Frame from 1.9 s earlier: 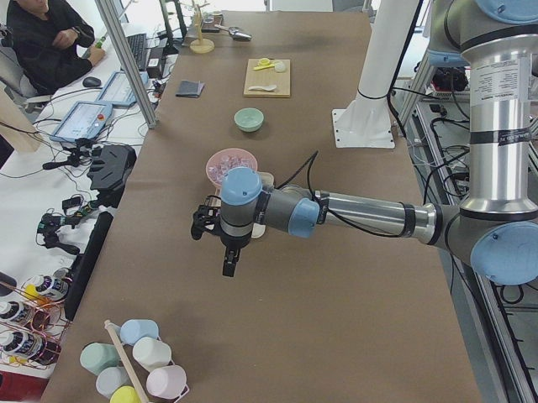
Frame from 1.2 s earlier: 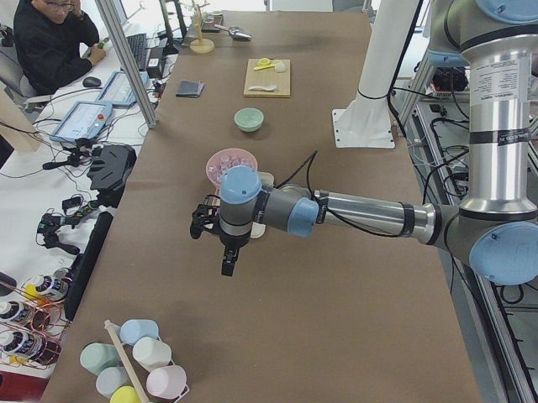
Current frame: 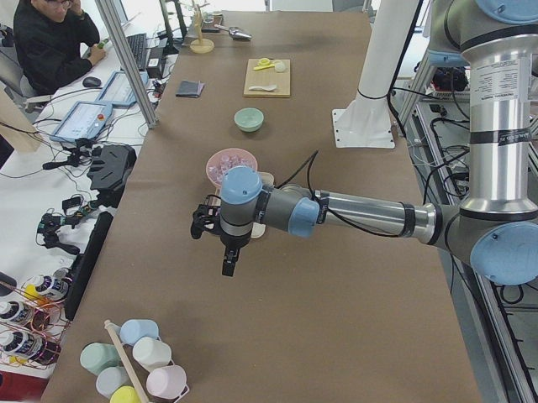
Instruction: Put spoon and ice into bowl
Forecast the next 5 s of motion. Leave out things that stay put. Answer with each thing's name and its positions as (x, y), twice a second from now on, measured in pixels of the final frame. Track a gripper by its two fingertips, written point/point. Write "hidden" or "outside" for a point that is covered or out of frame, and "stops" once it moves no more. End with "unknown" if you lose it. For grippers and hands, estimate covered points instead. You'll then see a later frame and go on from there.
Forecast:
robot's left gripper: (229, 272)/(236, 244) (228, 270)/(236, 243) (227, 268)/(234, 241) (226, 267)/(233, 239) (225, 266)/(233, 239) (224, 265)/(232, 238) (219, 258)/(229, 231) (207, 214)/(222, 193) (205, 174)/(218, 154) (210, 156)/(219, 137) (223, 157)/(230, 141)

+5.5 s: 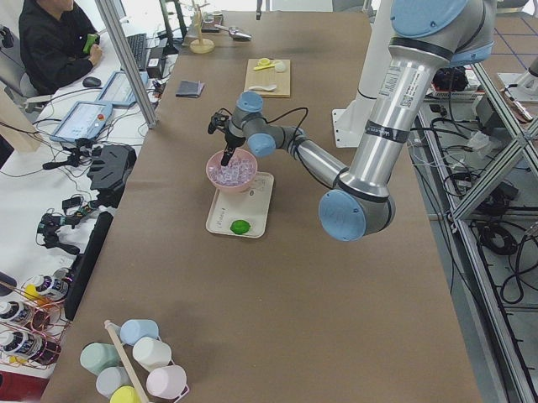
clear ice cube: (218, 172) (218, 172) (218, 172) (218, 172) (218, 172) (218, 172) (218, 172) (218, 172) (219, 168) (221, 162) (223, 157)
robot's left gripper: (223, 164)/(230, 148) (221, 168)/(229, 154) (220, 169)/(226, 156) (217, 168)/(222, 158) (213, 167)/(218, 158) (214, 169)/(219, 159) (215, 170)/(221, 161) (218, 171)/(223, 162) (219, 174)/(224, 165) (224, 171)/(227, 166) (225, 161)/(228, 156)
robot's right gripper: (258, 21)/(259, 18) (259, 25)/(260, 22) (259, 28)/(260, 24) (259, 30)/(260, 26) (259, 32)/(261, 27) (260, 34)/(261, 30) (259, 34)/(261, 30) (258, 35)/(260, 30) (257, 37)/(259, 33) (257, 39)/(259, 34) (257, 42)/(259, 38)

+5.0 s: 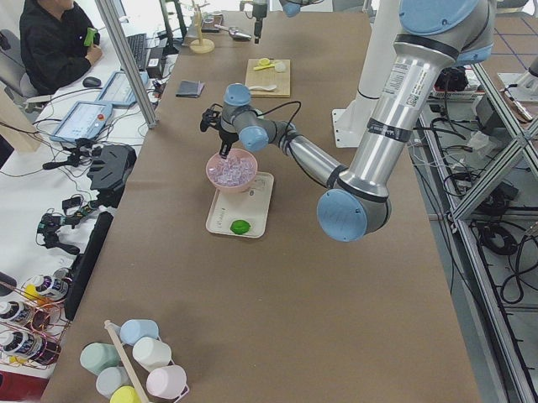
white spoon: (263, 88) (263, 88) (263, 88) hidden hidden hidden hidden hidden (249, 77) hidden hidden
clear ice cube: (223, 157) (224, 139) (226, 123) (230, 118) (233, 117) (235, 117) (239, 115) (243, 115) (250, 117) (253, 119) (252, 121)
robot's left gripper: (225, 159)/(227, 154) (217, 144)/(219, 138) (223, 124)/(224, 118) (228, 117)/(229, 111) (230, 117)/(231, 112) (232, 118)/(233, 112) (236, 115)/(236, 110) (245, 115)/(245, 109) (251, 117)/(251, 111) (250, 116)/(250, 108) (241, 116)/(244, 100)
robot's right gripper: (257, 43)/(259, 39) (260, 59)/(262, 53) (264, 77)/(266, 70) (258, 84)/(259, 76) (255, 89)/(256, 82) (258, 92)/(258, 88) (257, 91)/(257, 89) (251, 86)/(252, 85) (247, 82)/(247, 80) stops

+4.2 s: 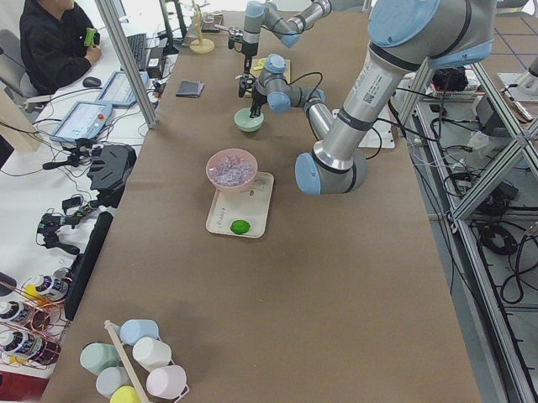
white spoon: (249, 77) hidden hidden hidden hidden (240, 109) (240, 113) stops
robot's left gripper: (251, 117)/(251, 112) (249, 116)/(250, 102) (227, 117)/(233, 103) (193, 140)/(209, 128) (176, 176)/(195, 162) (178, 196)/(196, 180) (179, 203)/(197, 186) (185, 216)/(203, 198) (198, 237)/(214, 218) (216, 259)/(230, 237) (226, 272)/(239, 246)
robot's right gripper: (246, 81)/(246, 80) (245, 81)/(246, 80) (244, 83)/(244, 82) (243, 94)/(243, 93) (240, 107)/(241, 106) (235, 111)/(235, 109) (235, 113)/(238, 108) (241, 91)/(243, 82) (242, 51)/(241, 43) (242, 25)/(242, 16) outside

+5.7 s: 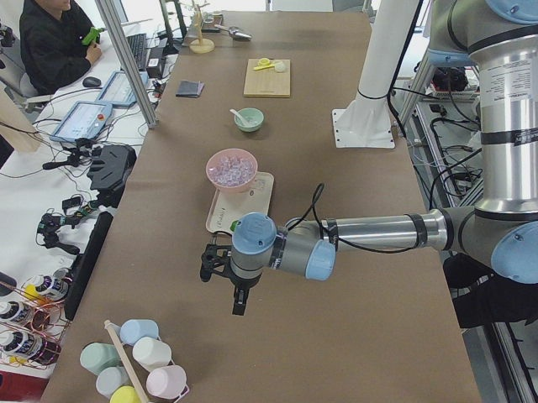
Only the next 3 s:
robot's left gripper: (238, 307)/(243, 276) (230, 292)/(235, 261) (227, 288)/(232, 258) stops

